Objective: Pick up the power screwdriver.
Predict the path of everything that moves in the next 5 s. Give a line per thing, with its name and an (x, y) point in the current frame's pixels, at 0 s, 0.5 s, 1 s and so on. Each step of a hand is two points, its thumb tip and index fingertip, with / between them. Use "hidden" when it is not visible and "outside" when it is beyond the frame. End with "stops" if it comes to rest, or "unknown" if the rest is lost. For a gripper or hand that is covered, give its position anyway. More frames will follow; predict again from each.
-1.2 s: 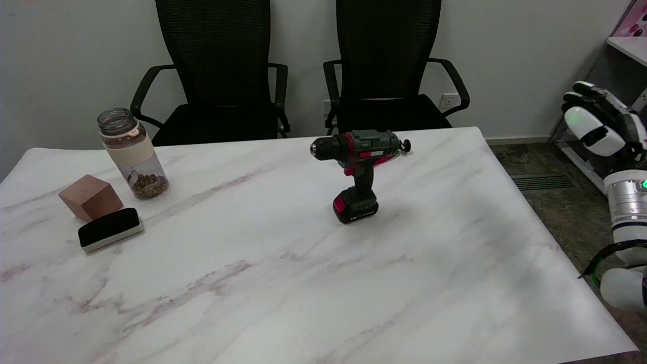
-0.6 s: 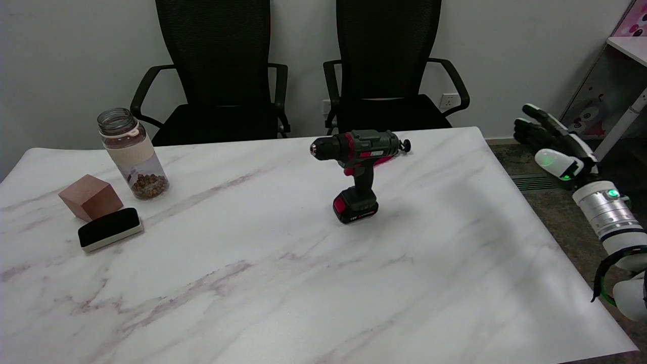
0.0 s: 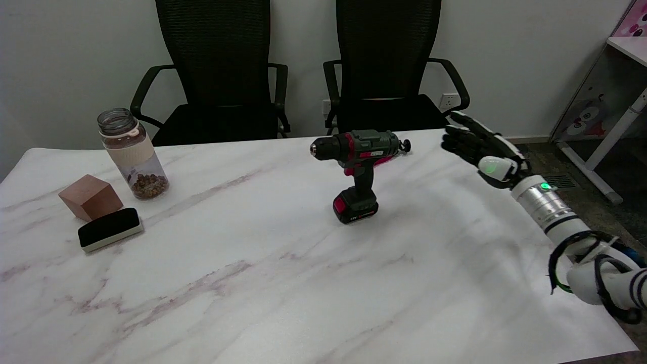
five-fingered robot hand: (481, 164)/(451, 114) (448, 171)/(405, 111) (426, 174)/(384, 114) (414, 176)/(374, 119) (402, 179)/(363, 124) (389, 181)/(353, 131) (375, 184)/(347, 144) (360, 186)/(340, 157) (356, 185)/(338, 161) (354, 182)/(336, 165) (353, 181)/(334, 167)

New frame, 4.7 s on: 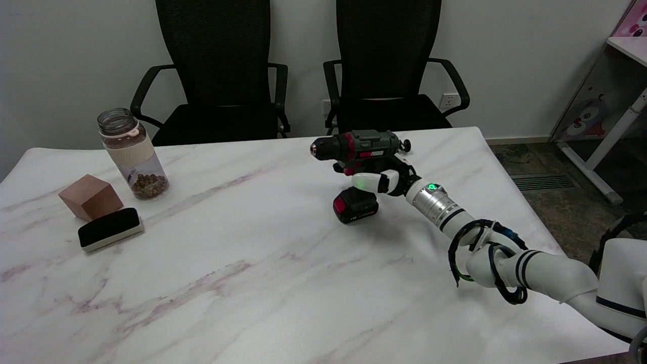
black and red power screwdriver: (359, 172) (359, 172) (356, 173) (357, 173) (359, 173) (361, 172) (363, 171) (364, 170) (365, 169) (353, 170) (344, 148)
five-fingered robot hand: (354, 180)/(336, 167) (352, 182)/(333, 167) (349, 180)/(334, 165) (346, 180)/(333, 163) (346, 178)/(333, 163) (348, 174)/(334, 164) (347, 168)/(338, 164) (344, 166)/(346, 155) (342, 164)/(346, 154) (330, 165)/(334, 154) (318, 146)/(324, 132)

